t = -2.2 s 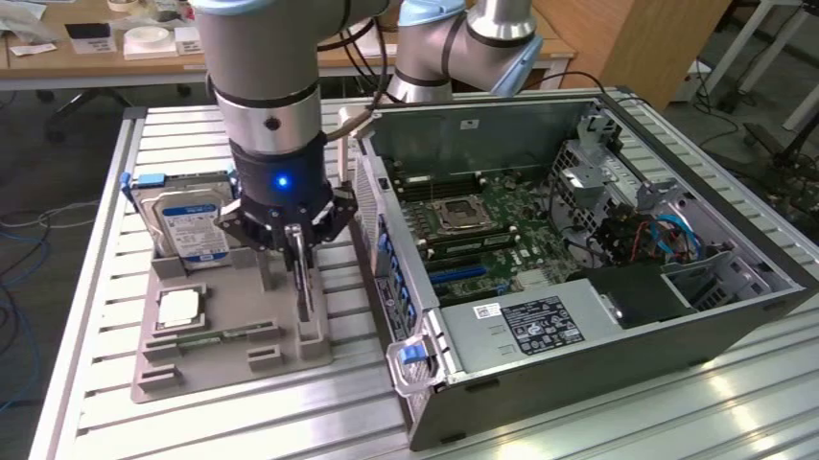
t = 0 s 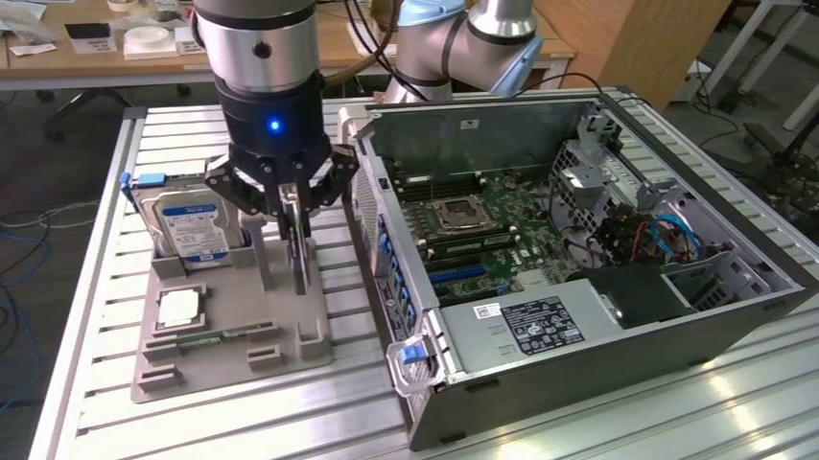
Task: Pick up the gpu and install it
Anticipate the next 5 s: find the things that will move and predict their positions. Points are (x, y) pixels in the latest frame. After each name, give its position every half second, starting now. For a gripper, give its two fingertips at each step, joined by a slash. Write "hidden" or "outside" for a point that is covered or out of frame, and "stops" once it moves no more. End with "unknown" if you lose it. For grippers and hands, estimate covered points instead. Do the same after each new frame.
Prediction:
graphics card: (296, 239) (294, 231) (293, 222) (292, 214) (291, 205) (290, 194) (288, 178) (286, 165) (285, 156) stops
gripper: (304, 232)/(288, 234) (304, 230)/(287, 232) (304, 228)/(287, 230) (303, 217)/(285, 219) (301, 204)/(283, 206) (300, 189)/(281, 191) (298, 175)/(279, 177) (297, 163)/(277, 164) (296, 154)/(276, 156) stops

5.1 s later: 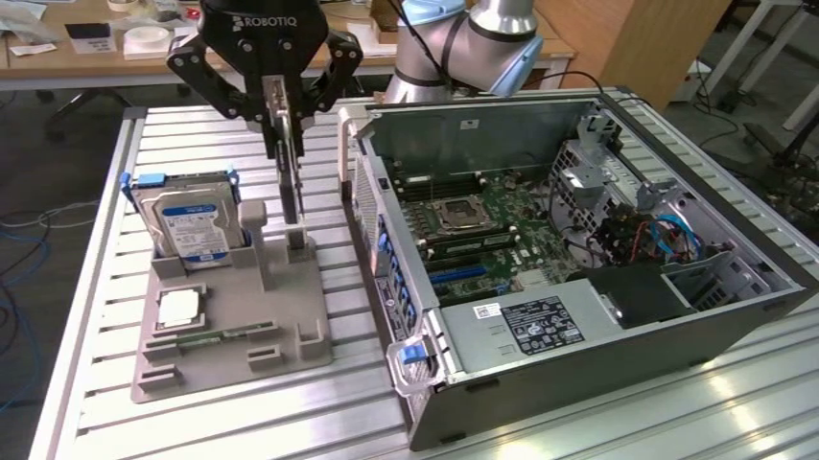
graphics card: (284, 151) (284, 149) (286, 149) (292, 148) (300, 147) (309, 146) (317, 145) (326, 144) (335, 143) (344, 142) (352, 142)
gripper: (295, 151)/(275, 153) (295, 151)/(275, 153) (297, 151)/(277, 152) (303, 150)/(284, 152) (311, 149)/(291, 150) (317, 148)/(298, 149) (324, 147)/(305, 149) (332, 146)/(313, 147) (341, 145)/(322, 146) (350, 143)/(331, 145) (358, 142)/(340, 144)

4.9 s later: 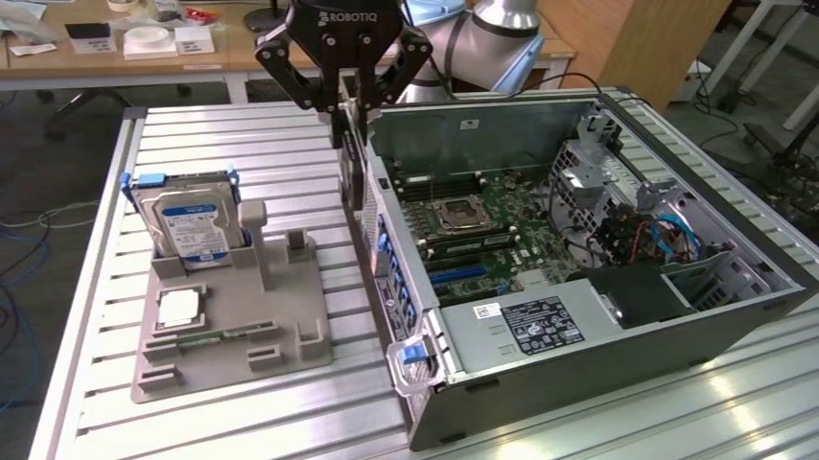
graphics card: (351, 142) (358, 141) (366, 140) (374, 139) (382, 138) (390, 137) (398, 136) (404, 135) (410, 135) (416, 134) (422, 134)
gripper: (357, 142)/(339, 144) (364, 141)/(346, 143) (372, 140)/(354, 141) (379, 139)/(361, 140) (386, 137)/(368, 139) (393, 136)/(375, 138) (399, 135)/(382, 136) (405, 134)/(388, 135) (412, 133)/(395, 134) (418, 131)/(401, 133) (423, 130)/(406, 132)

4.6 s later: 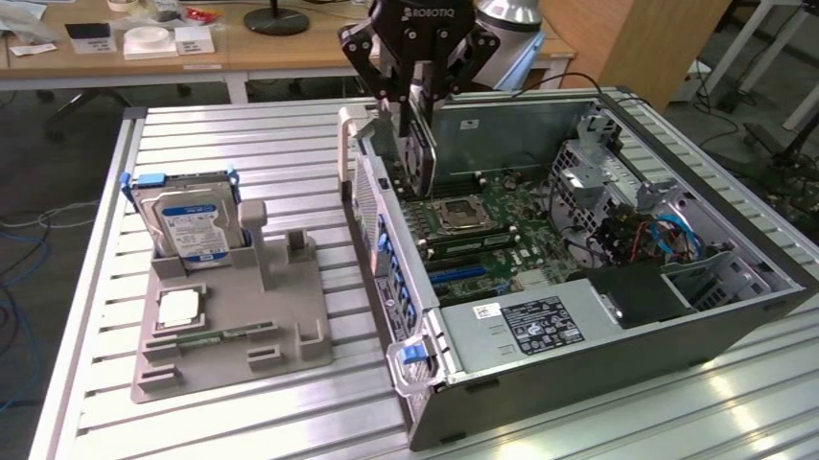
graphics card: (417, 134) (424, 133) (428, 133) (429, 133) (433, 133) (440, 132) (451, 131) (462, 130) (473, 128) (484, 126) (493, 125)
gripper: (419, 131)/(402, 133) (424, 130)/(407, 132) (428, 130)/(411, 131) (428, 130)/(411, 131) (431, 129)/(414, 131) (439, 129)/(423, 130) (449, 128)/(433, 129) (462, 126)/(447, 127) (474, 124)/(458, 126) (484, 123)/(468, 124) (491, 121)/(476, 122)

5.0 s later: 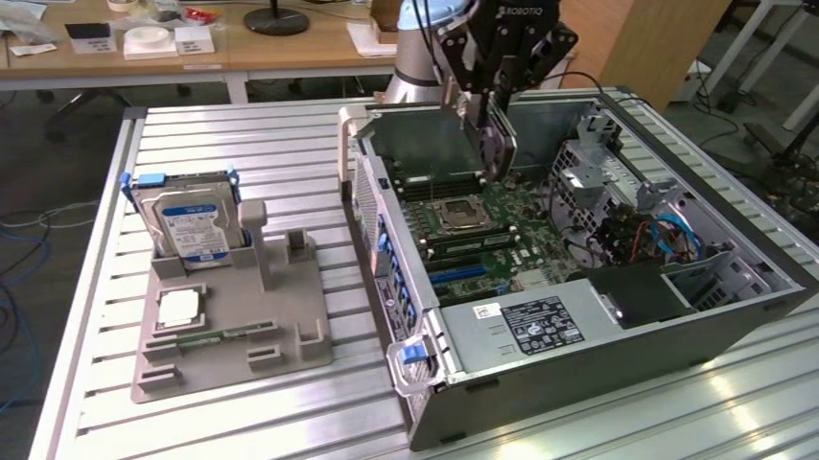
graphics card: (493, 125) (501, 124) (506, 124) (509, 123) (511, 123) (513, 123) (525, 121) (540, 120) (552, 118) (565, 117) (577, 116)
gripper: (491, 121)/(476, 122) (501, 120)/(486, 121) (508, 119)/(493, 120) (508, 119)/(493, 120) (508, 119)/(494, 120) (514, 118)/(499, 120) (526, 117)/(512, 118) (541, 116)/(528, 117) (556, 115)/(542, 116) (570, 113)/(557, 115) (584, 112)/(571, 113)

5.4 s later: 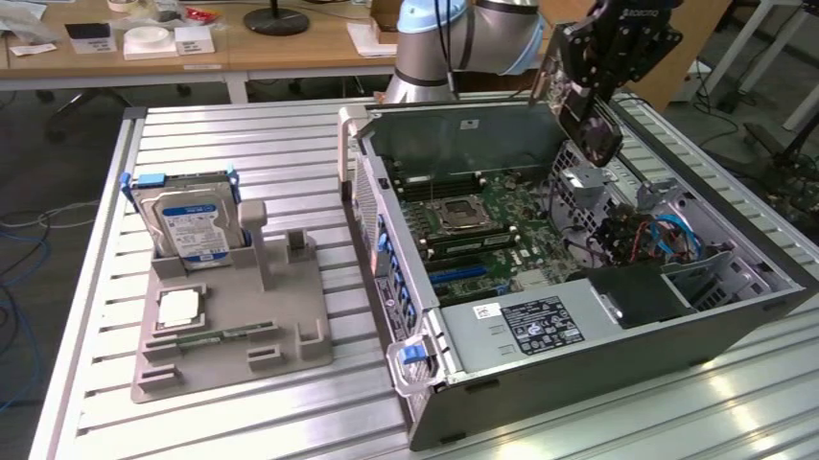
graphics card: (585, 115) (594, 114) (602, 113) (609, 112) stops
gripper: (593, 111)/(581, 112) (603, 111)/(590, 112) (610, 110)/(598, 111) (618, 110)/(605, 111) stops

